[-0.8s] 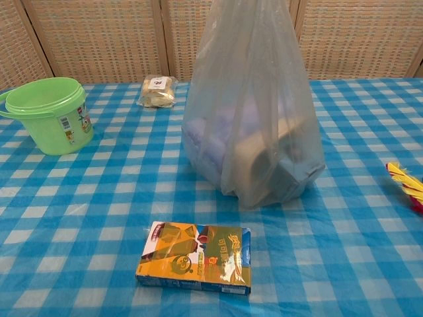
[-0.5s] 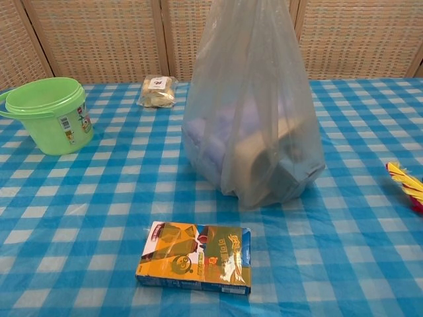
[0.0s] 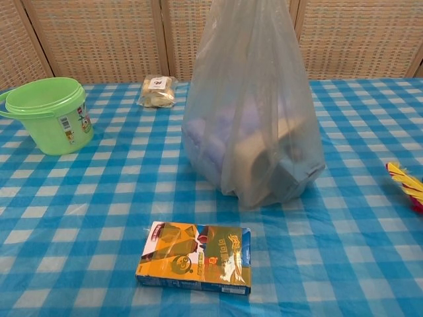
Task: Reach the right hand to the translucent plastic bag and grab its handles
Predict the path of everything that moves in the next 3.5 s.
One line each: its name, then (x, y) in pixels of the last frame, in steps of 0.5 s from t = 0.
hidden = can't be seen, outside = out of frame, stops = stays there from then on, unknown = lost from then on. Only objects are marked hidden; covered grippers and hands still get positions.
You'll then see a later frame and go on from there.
translucent plastic bag with items: (252, 112) (252, 112) (252, 112) (243, 111) (242, 113) (242, 110) (221, 93) (188, 74)

